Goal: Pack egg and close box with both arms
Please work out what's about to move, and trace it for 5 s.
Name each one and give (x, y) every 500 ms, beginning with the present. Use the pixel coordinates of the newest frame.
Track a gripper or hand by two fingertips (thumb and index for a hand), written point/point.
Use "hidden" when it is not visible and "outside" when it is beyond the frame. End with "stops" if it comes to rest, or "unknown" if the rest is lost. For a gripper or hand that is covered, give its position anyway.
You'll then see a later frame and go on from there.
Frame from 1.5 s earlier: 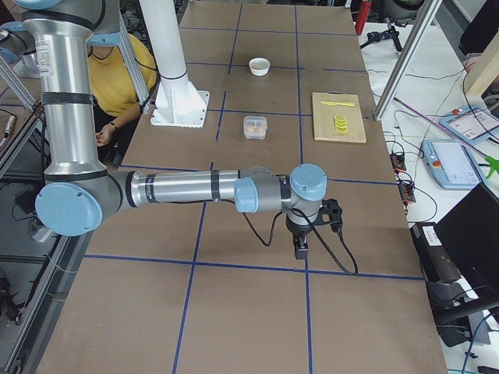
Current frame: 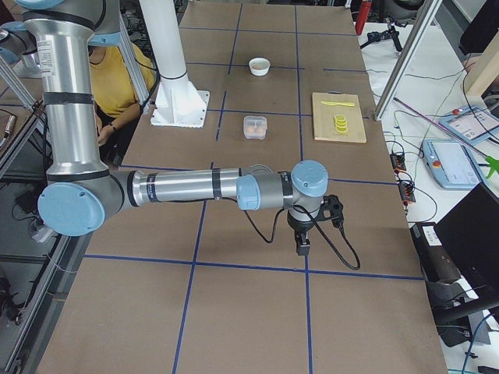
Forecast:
hand on the right: (98, 137)/(97, 145) (99, 141)/(99, 148) (100, 144)/(100, 151) (99, 145)/(101, 152) (100, 145)/(101, 152) (104, 145)/(105, 153) stops
robot's left gripper: outside outside/(291, 1) (291, 23)/(287, 28) (283, 45)/(280, 49) (271, 49)/(268, 51) (264, 55)/(261, 56) (261, 59)/(257, 61) (258, 64)/(255, 65) (258, 67)/(255, 69) stops
robot's right gripper: (295, 222)/(301, 248) (293, 217)/(299, 243) (289, 213)/(295, 239) (290, 210)/(297, 235) (290, 209)/(297, 234) (289, 209)/(297, 235) (288, 210)/(295, 236) stops

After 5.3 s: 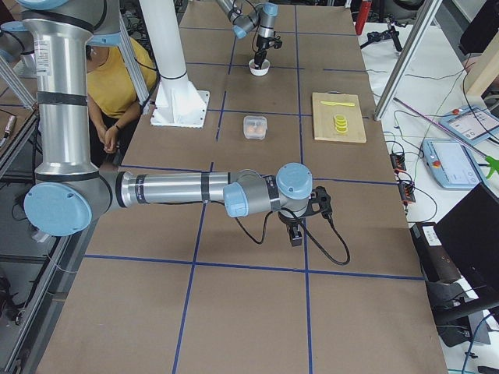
brown egg: (259, 66) (258, 61) (263, 57) (262, 84) (259, 103) (256, 112) (256, 115) (256, 117) (257, 121) stops
hand on the left: (107, 136)/(105, 144) (100, 142)/(95, 150) (95, 146)/(94, 154) (102, 145)/(102, 153) (104, 134)/(102, 150) (103, 127)/(99, 149) (102, 137)/(99, 153) (102, 148)/(100, 156) (101, 142)/(101, 150) outside outside
robot's left gripper: (257, 70)/(254, 72) (259, 63)/(256, 64) (265, 59)/(264, 60) (265, 87)/(265, 88) (262, 109)/(261, 110) (259, 116)/(257, 117) (259, 117)/(257, 118) (259, 117)/(257, 119) (259, 117)/(257, 118) (260, 114)/(256, 116) (266, 97)/(263, 98)

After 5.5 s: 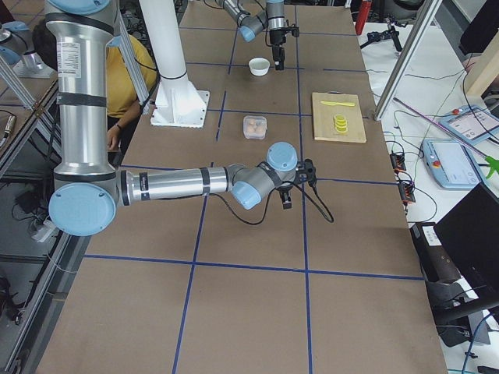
hand on the left: outside outside (109, 143)/(109, 153) (100, 145)/(97, 155) (89, 148)/(83, 157) (84, 151)/(77, 159) (91, 152)/(86, 161) (98, 153)/(96, 163) (97, 144)/(95, 153) (95, 135)/(94, 145) (98, 137)/(98, 146)
robot's left gripper: (279, 72)/(276, 72) (289, 59)/(284, 60) (291, 54)/(286, 55) (291, 54)/(286, 55) (293, 42)/(287, 44) (300, 18)/(292, 23) outside/(296, 4) outside outside outside outside
robot's right gripper: (281, 182)/(286, 204) (275, 147)/(276, 166) (263, 104)/(262, 121) (261, 92)/(259, 108) (266, 115)/(264, 130) (277, 146)/(278, 161) (292, 183)/(297, 204) (293, 227)/(301, 254) (292, 228)/(300, 256) (295, 223)/(302, 251) (294, 227)/(300, 254)

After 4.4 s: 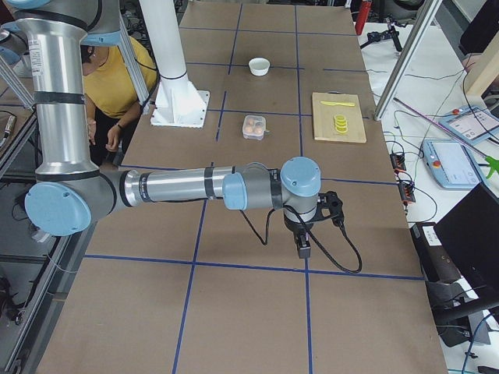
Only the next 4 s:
hand on the left: (94, 135)/(94, 144) (97, 137)/(97, 146) (101, 139)/(100, 148) (104, 141)/(104, 150) (99, 141)/(98, 149) (94, 141)/(91, 148) (91, 140)/(88, 147) (96, 134)/(94, 143) (101, 128)/(101, 139)
robot's right gripper: (295, 225)/(301, 252) (294, 225)/(301, 253) (293, 230)/(299, 257) (293, 224)/(298, 251) (290, 224)/(296, 251) (287, 226)/(292, 254) stops

